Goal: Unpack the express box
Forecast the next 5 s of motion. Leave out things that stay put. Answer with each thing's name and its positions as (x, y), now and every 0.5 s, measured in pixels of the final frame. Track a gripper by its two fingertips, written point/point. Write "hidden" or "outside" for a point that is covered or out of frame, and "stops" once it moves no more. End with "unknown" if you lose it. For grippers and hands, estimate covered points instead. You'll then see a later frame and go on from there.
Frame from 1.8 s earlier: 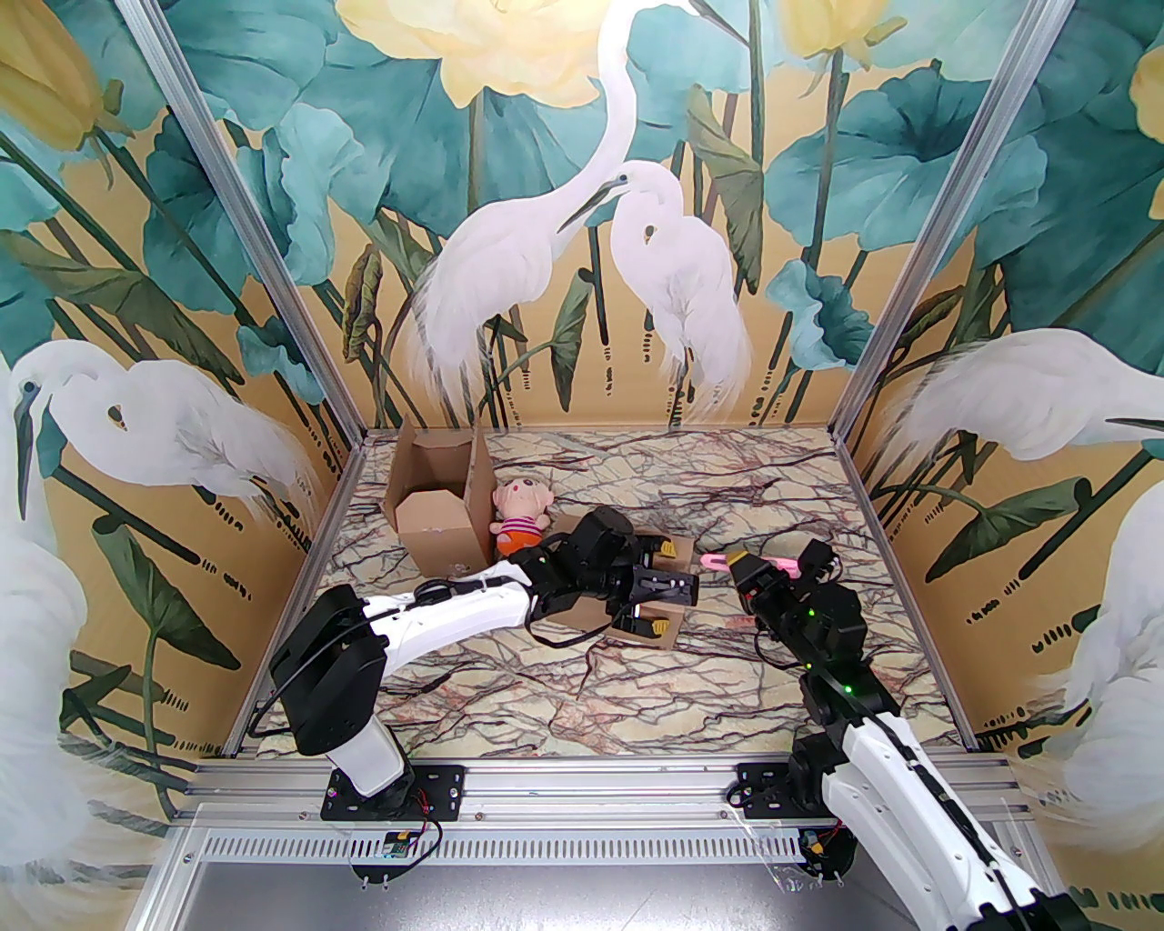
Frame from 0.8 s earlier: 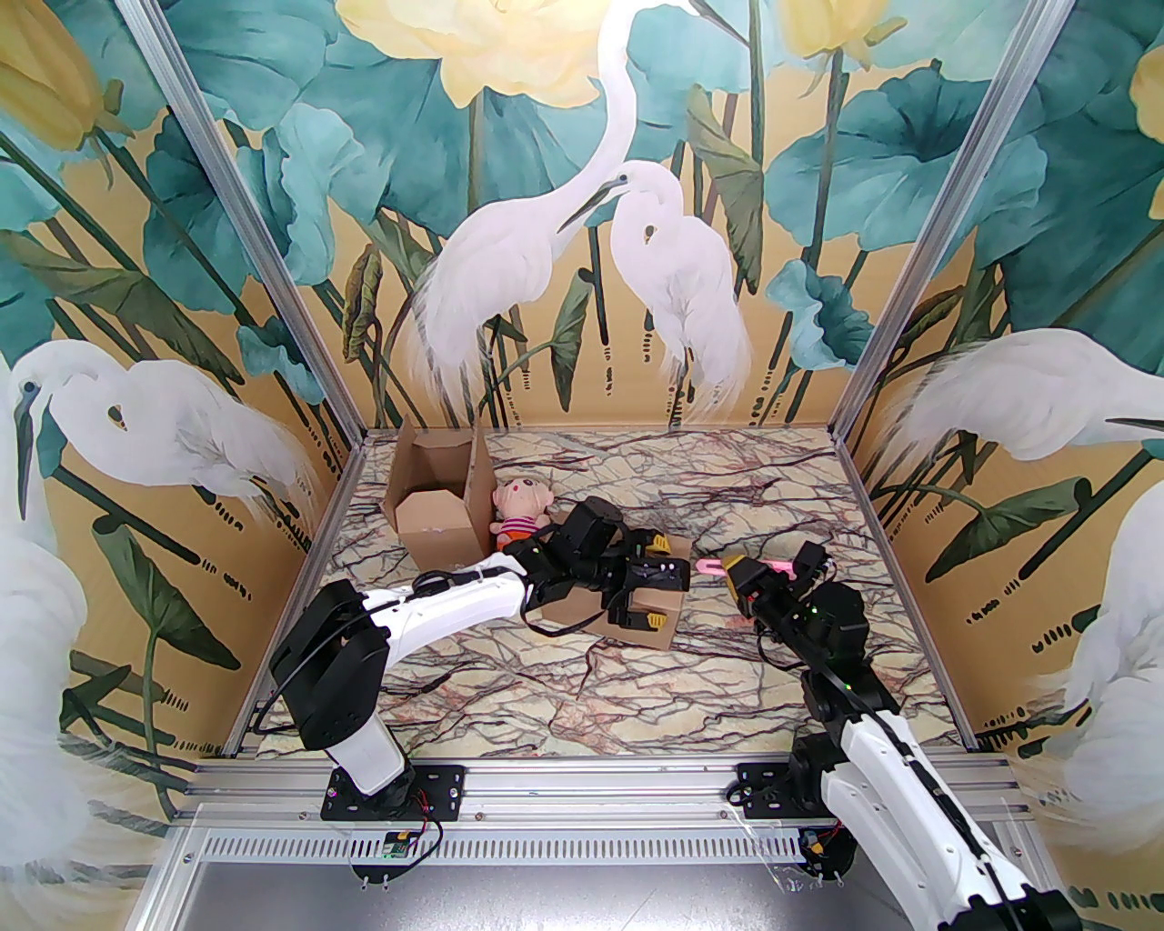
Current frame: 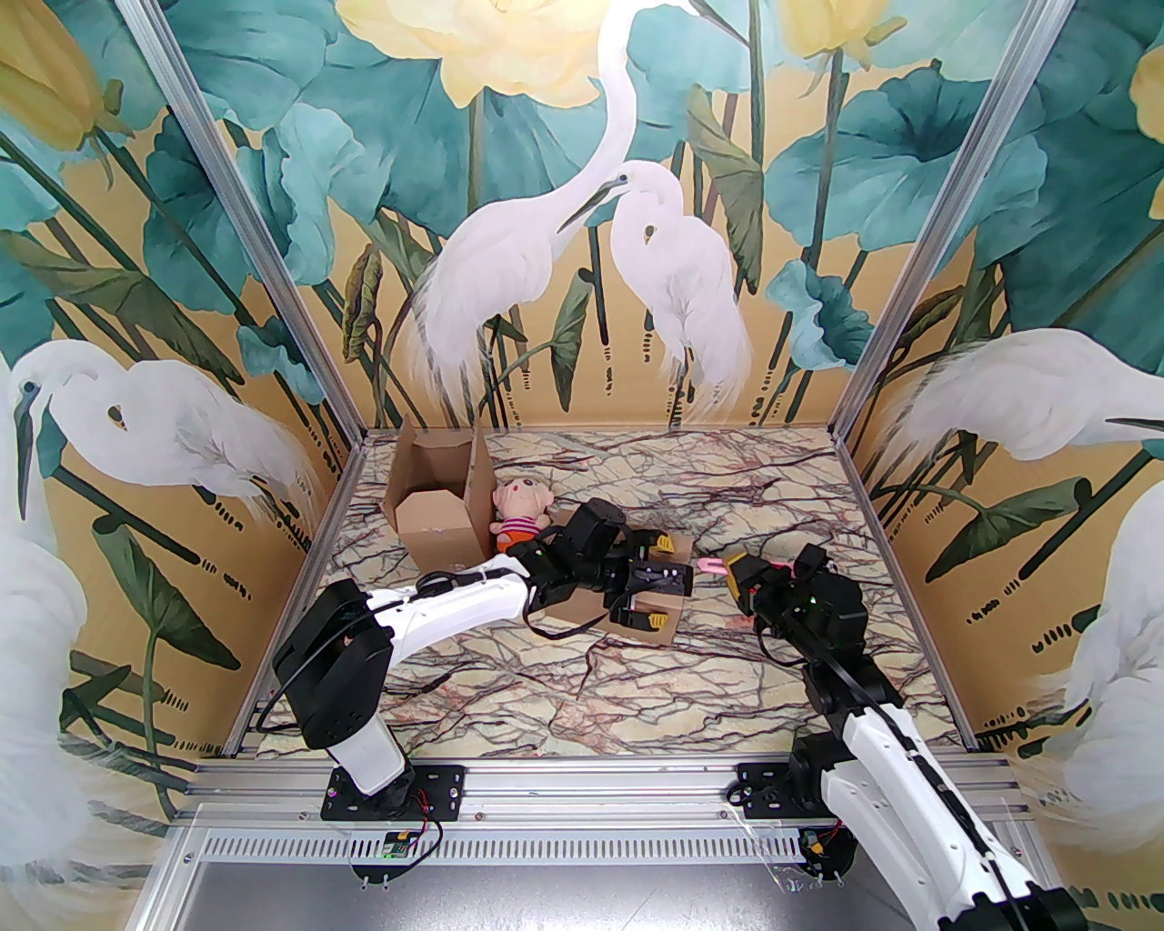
taped cardboard box: (618, 578) (623, 580) (628, 581) (634, 582) (642, 570) (632, 544) (627, 541) (618, 537) stops
pink utility knife: (746, 567) (751, 571) (757, 575) (763, 578) (769, 580) (698, 493) (687, 465) (684, 455) stops
left gripper: (664, 622)/(671, 544) (667, 621)/(671, 542) (670, 621)/(670, 541) (674, 619)/(671, 540) (692, 606)/(681, 530) (679, 582)/(663, 509) (661, 581)/(646, 506) (643, 574)/(626, 499) (634, 569)/(612, 495) (631, 575)/(606, 499) (629, 578)/(603, 501)
right gripper: (729, 556)/(733, 589) (734, 561)/(737, 589) (738, 565)/(742, 589) (743, 569)/(747, 590) (744, 573)/(748, 589) (720, 600)/(724, 621) (716, 562)/(718, 575) (699, 518)/(701, 528) (676, 471)/(678, 482) (666, 450)/(678, 456) (669, 461)/(691, 461)

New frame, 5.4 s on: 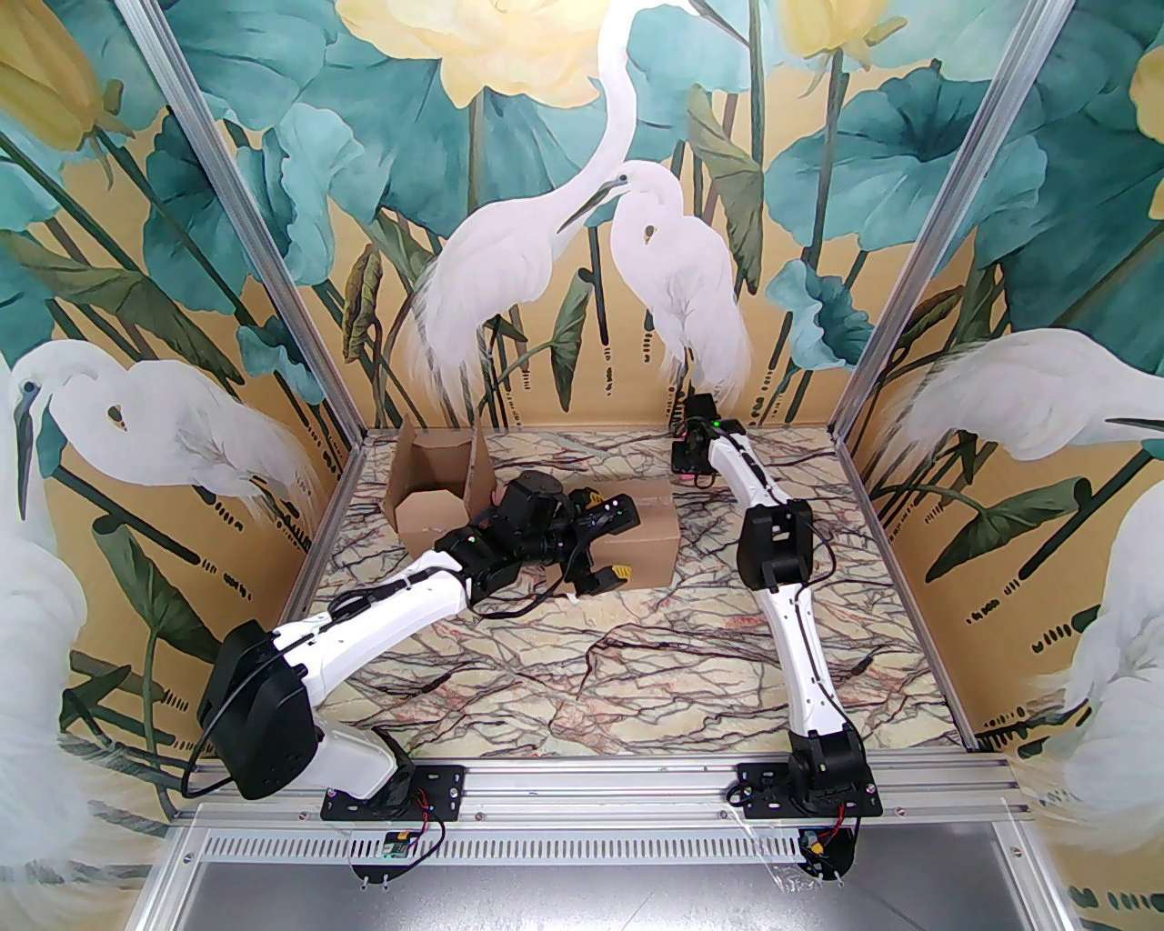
pink utility knife: (684, 458) (697, 527) (703, 518) (709, 508) (709, 495) (698, 476) (682, 484) (675, 483) (680, 461) (697, 433) (716, 417)
left gripper: (628, 573)/(600, 498) (633, 589)/(609, 513) (641, 577)/(611, 504) (648, 565)/(613, 495) (662, 538)/(623, 483) (684, 487)/(644, 469) (685, 481)/(655, 468) (678, 470)/(665, 463) (678, 443)/(670, 439) (688, 411)/(681, 408) (704, 395)/(697, 391)
right gripper: (677, 465)/(691, 465) (689, 536)/(704, 536) (696, 527)/(709, 527) (702, 517)/(715, 517) (704, 510)/(716, 509) (700, 507)/(711, 504) (686, 512)/(697, 508) (680, 512)/(695, 505) (690, 509)/(704, 508) (705, 491)/(715, 496) (717, 451)/(727, 452)

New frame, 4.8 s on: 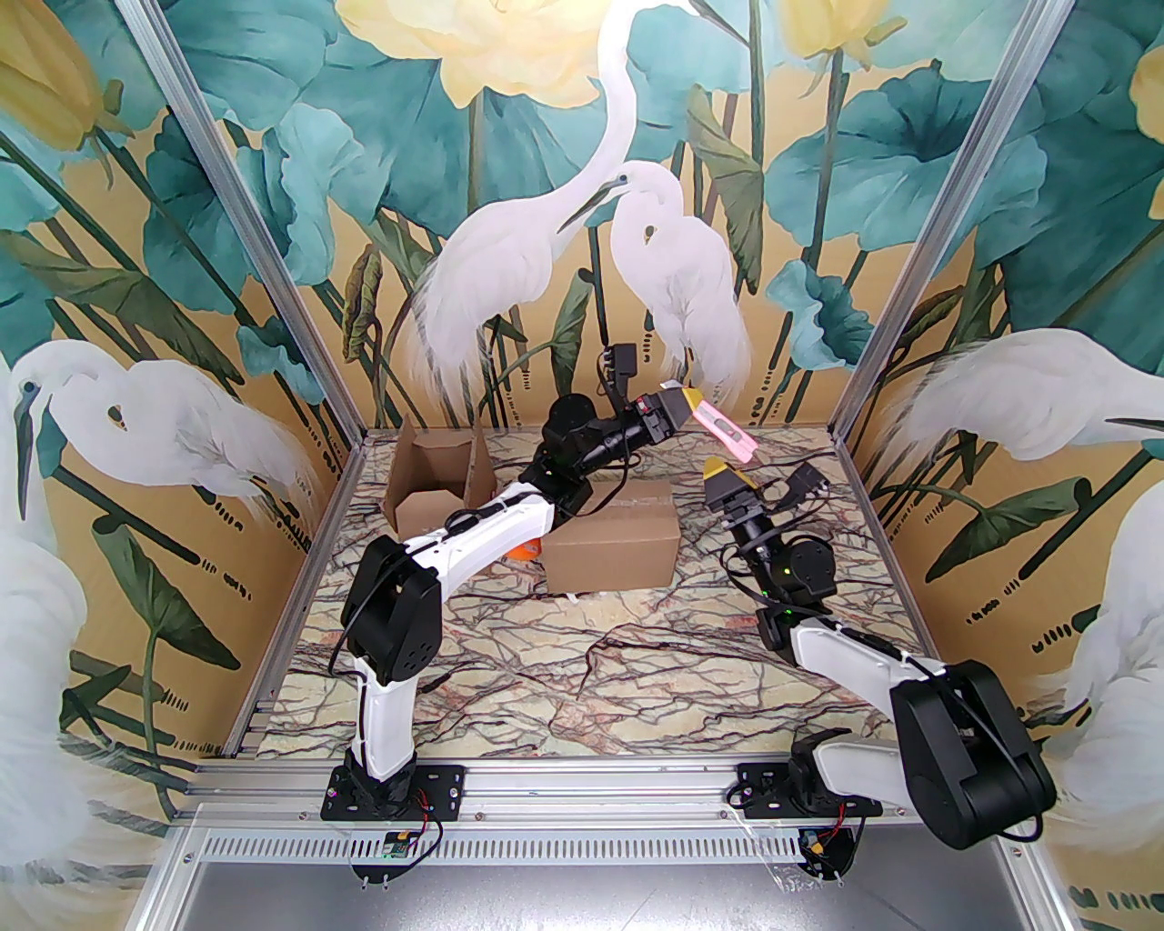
taped cardboard box: (611, 535) (611, 535) (611, 535) (611, 535) (611, 535) (611, 535) (611, 535) (602, 541) (587, 551) stops
pink utility knife: (711, 420) (723, 412) (730, 410) (743, 425) (757, 445) (759, 471) (750, 490) (748, 496) (749, 502) (735, 527) (720, 531)
left gripper: (700, 398)/(693, 395) (709, 389)/(702, 385) (711, 387)/(704, 384) (700, 411)/(681, 399) (685, 441)/(653, 418) (672, 487)/(639, 446) (671, 539)/(654, 485) (658, 567)/(652, 506) (633, 587)/(637, 516) stops
right gripper: (709, 467)/(720, 469) (727, 426)/(737, 427) (733, 404)/(739, 414) (744, 416)/(748, 429) (758, 436)/(760, 448) (756, 462)/(758, 475) (742, 483)/(744, 496) (742, 489)/(743, 502) (744, 493)/(746, 506) (733, 516)/(735, 531) (718, 518)/(720, 533)

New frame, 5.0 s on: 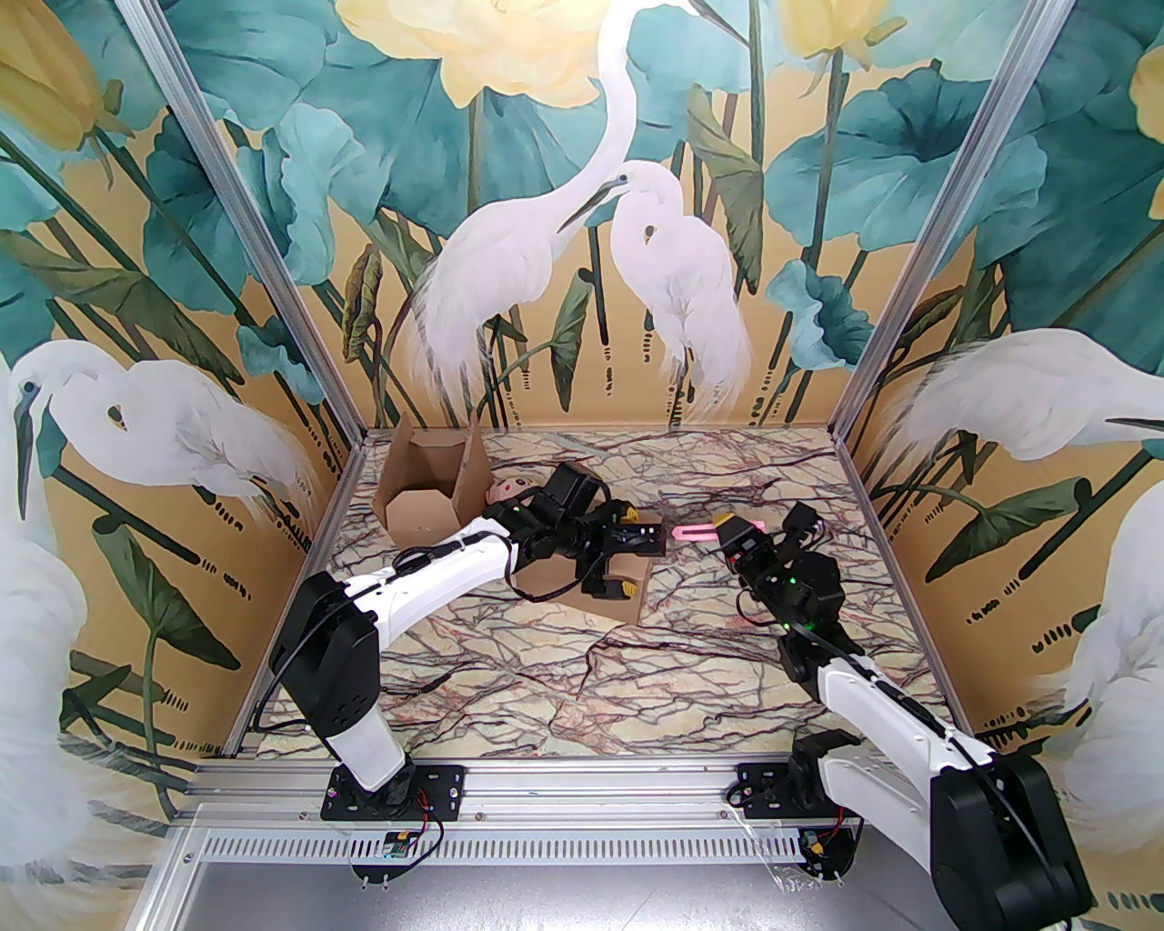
taped cardboard box: (587, 556) (587, 556) (587, 555) (588, 550) (596, 546) (629, 547) (638, 543) stops
pink utility knife: (720, 531) (718, 531) (715, 529) (707, 536) (710, 542) (757, 545) (768, 528) (780, 510) (800, 498) (788, 541) (778, 545)
left gripper: (633, 589)/(637, 515) (633, 587)/(637, 513) (635, 586)/(638, 511) (638, 579)/(638, 506) (640, 574)/(637, 501) (638, 569)/(628, 495) (633, 574)/(615, 499) (627, 579)/(604, 504) (620, 585)/(598, 513) (625, 558)/(595, 492) (617, 517)/(592, 485)
right gripper: (718, 518)/(720, 533) (718, 520)/(720, 535) (715, 516)/(717, 533) (707, 524)/(710, 544) (711, 530)/(714, 553) (764, 535)/(764, 551) (772, 517)/(772, 536) (782, 499)/(782, 521) (804, 487)/(804, 509) (789, 528)/(789, 552) (784, 506)/(788, 551)

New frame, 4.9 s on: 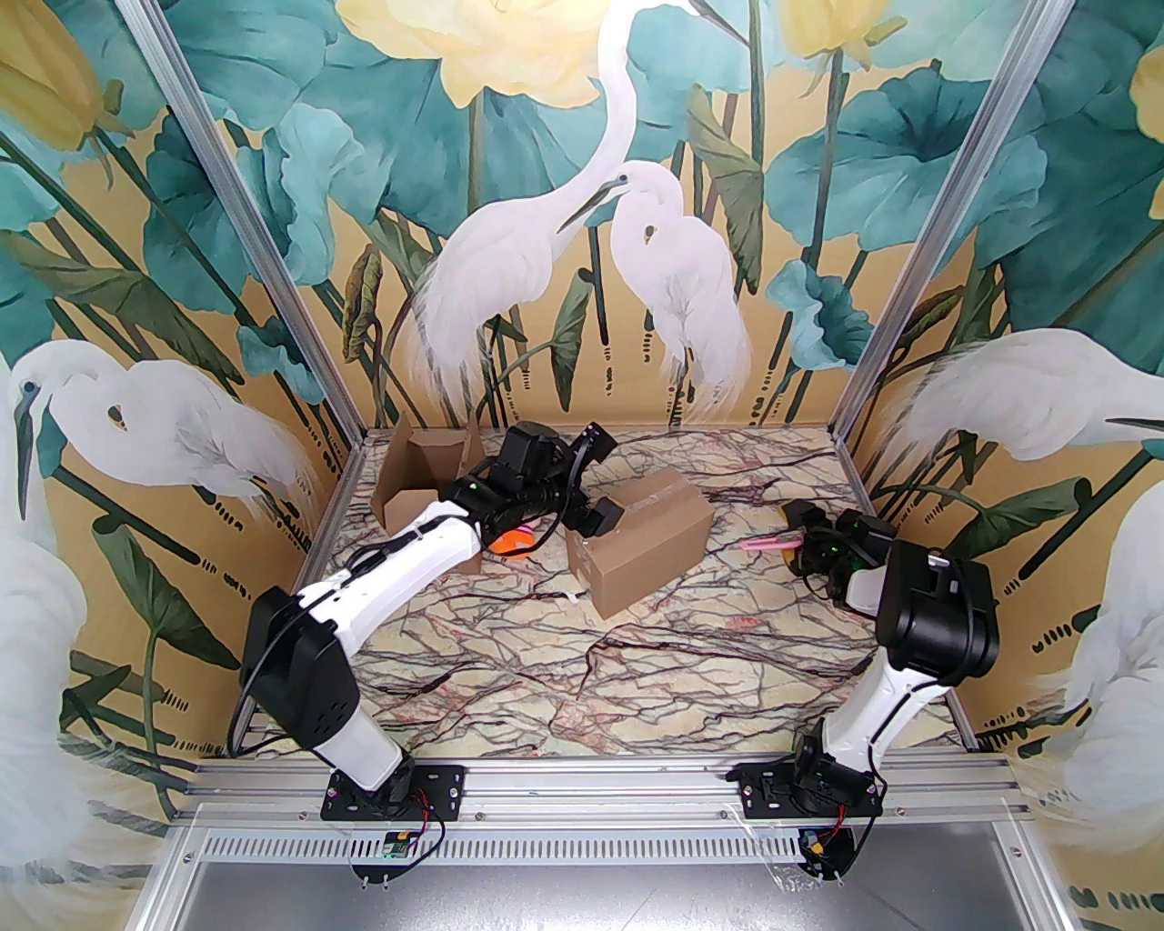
taped cardboard box: (640, 540) (640, 540) (638, 549) (646, 545) (646, 544) (646, 544) (645, 543) (645, 542) (650, 541) (654, 527) (655, 515)
left gripper: (618, 518)/(589, 480) (609, 515)/(602, 507) (615, 535)/(611, 529) (630, 545)/(628, 538) (630, 542)/(630, 536) (629, 542)/(629, 536) (629, 542)/(629, 536) (629, 542)/(629, 537) (634, 542)/(633, 537) (637, 535)/(636, 529) (638, 527)/(637, 522)
right gripper: (786, 507)/(789, 562) (775, 498)/(780, 509) (673, 502)/(675, 511) (644, 490)/(646, 499) (635, 508)/(637, 517) (633, 520)/(637, 527) (633, 538)/(638, 540) (633, 539)/(638, 540) (641, 536)/(646, 539) (654, 516)/(657, 522) (667, 496)/(669, 506)

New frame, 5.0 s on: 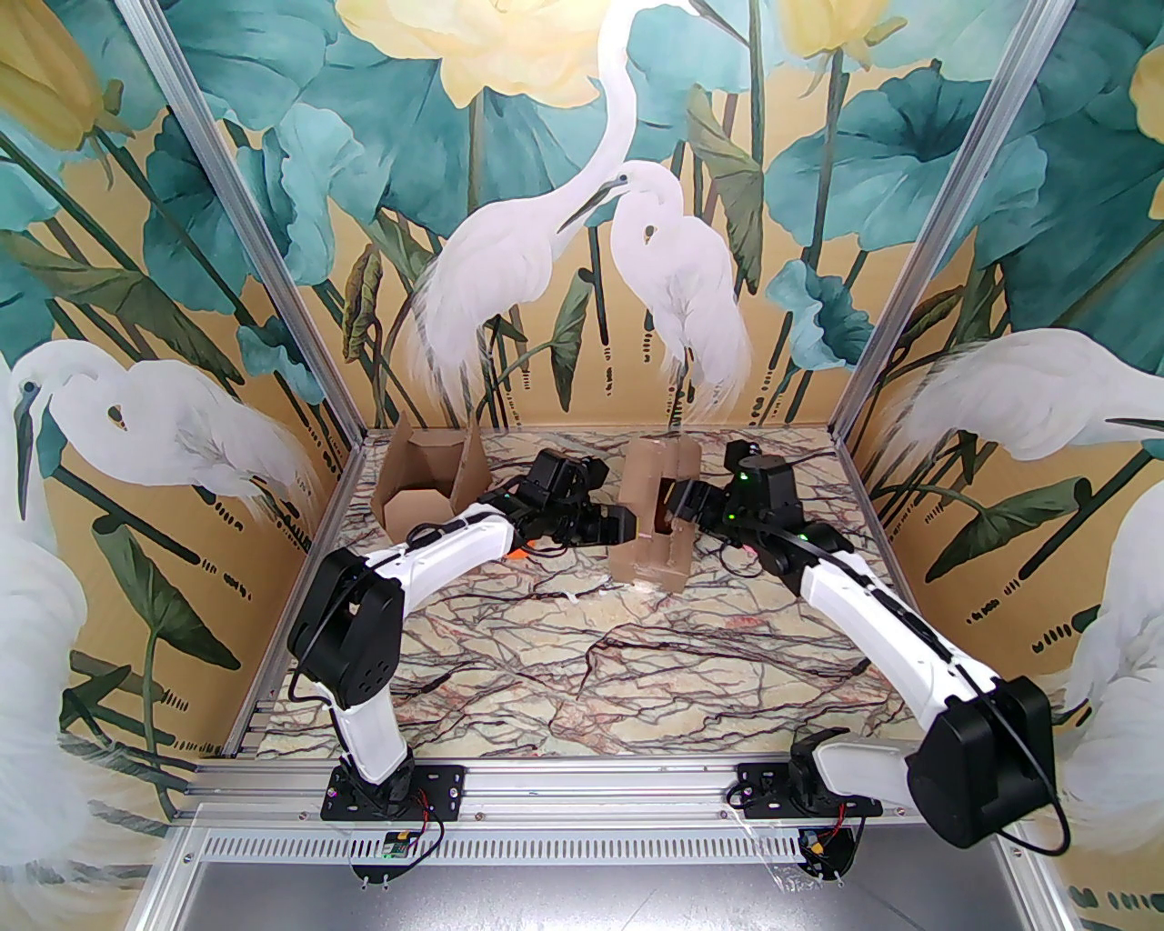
taped cardboard box: (655, 515) (653, 527) (652, 527) (648, 528) (641, 526) (629, 507) (627, 494) (633, 484) (639, 475) stops
left gripper: (638, 527)/(637, 522) (641, 516)/(640, 510) (651, 534)/(653, 529) (637, 516)/(639, 511) (622, 501)/(623, 495) (601, 494)/(603, 487) (597, 494)/(598, 481) (603, 498)/(603, 476) (610, 503)/(608, 472) stops
right gripper: (667, 496)/(669, 506) (671, 506)/(673, 513) (672, 507)/(674, 514) (663, 490)/(665, 498) (659, 479)/(661, 488) (673, 491)/(675, 501) (667, 486)/(670, 496) (648, 469)/(653, 481) (629, 452)/(636, 465) (625, 460)/(633, 472) (624, 467)/(633, 478)

